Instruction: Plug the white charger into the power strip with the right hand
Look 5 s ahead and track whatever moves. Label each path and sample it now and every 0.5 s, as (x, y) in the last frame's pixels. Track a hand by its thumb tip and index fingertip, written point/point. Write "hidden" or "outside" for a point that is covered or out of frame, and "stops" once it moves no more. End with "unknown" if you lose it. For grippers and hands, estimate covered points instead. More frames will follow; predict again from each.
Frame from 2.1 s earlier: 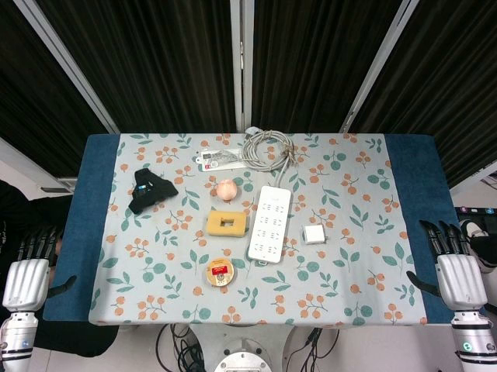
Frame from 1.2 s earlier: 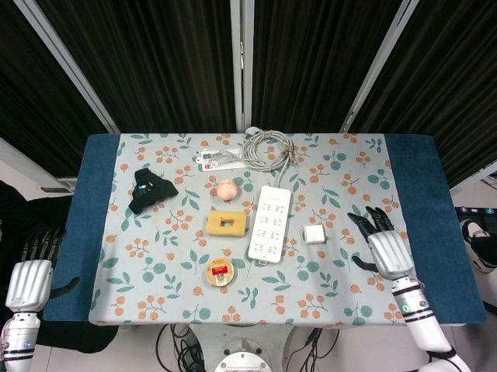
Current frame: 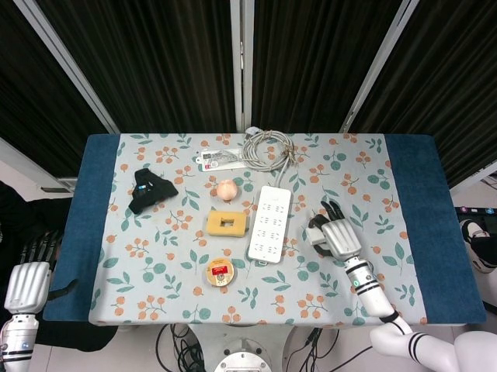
white charger: (316, 235) (318, 233) (317, 232) (318, 230) hidden (311, 226) (308, 222) (308, 219) stops
right robot hand: (315, 245)/(310, 226) (314, 241)/(309, 225) (313, 241)/(305, 224) (318, 237)/(305, 212) (314, 234)/(302, 218) (311, 231)/(302, 215) (306, 227)/(306, 214) (305, 224)/(307, 211) (306, 224)/(306, 209) (310, 226)/(307, 206) (313, 228)/(304, 205)

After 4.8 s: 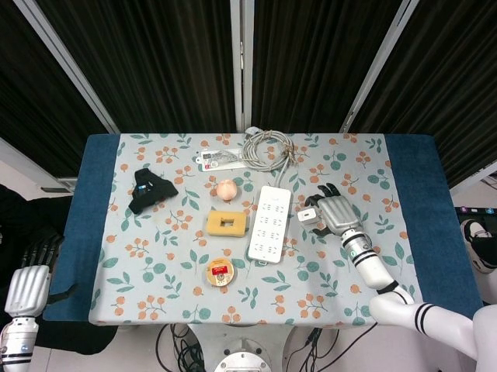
white charger: (308, 216) (307, 215) (301, 210) (292, 205) (282, 201) (277, 201) stops
right robot hand: (314, 230)/(306, 205) (312, 224)/(301, 206) (303, 217)/(299, 200) (291, 212)/(292, 196) (280, 208)/(282, 193) (275, 209)/(277, 193) (273, 209)/(275, 193) (273, 209)/(274, 193) (273, 210)/(274, 194) (275, 210)/(273, 193) (296, 217)/(294, 194)

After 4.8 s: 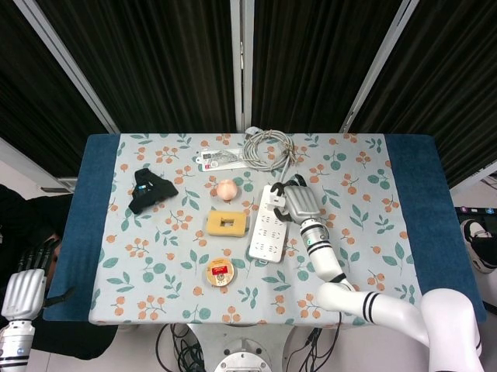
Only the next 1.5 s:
left robot hand: (75, 288)/(59, 239) (77, 283)/(62, 235) (80, 279)/(66, 231) (82, 276)/(68, 228)
right robot hand: (276, 209)/(272, 191) (327, 227)/(328, 200) (379, 246)/(384, 210) (410, 257)/(418, 215)

